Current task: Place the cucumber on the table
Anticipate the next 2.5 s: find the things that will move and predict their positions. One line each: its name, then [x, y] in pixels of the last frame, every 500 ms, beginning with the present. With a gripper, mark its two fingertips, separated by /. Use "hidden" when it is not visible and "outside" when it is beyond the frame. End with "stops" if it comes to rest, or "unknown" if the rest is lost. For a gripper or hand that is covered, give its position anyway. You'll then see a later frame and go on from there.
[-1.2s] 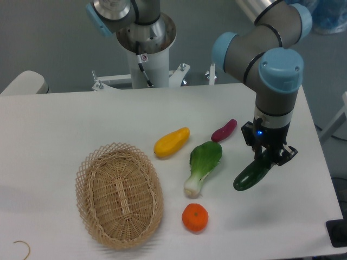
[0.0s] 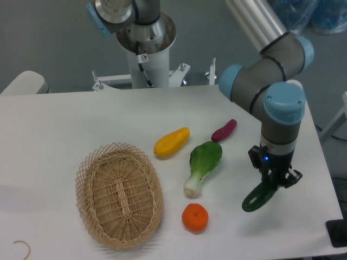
dark green cucumber: [260, 195] [254, 203] [249, 199] [246, 194] stops
gripper: [272, 185]/[269, 183] [267, 196]/[264, 194] [253, 188]/[249, 186] [270, 193]/[241, 182] [283, 192]/[250, 181] [292, 163]/[263, 145]

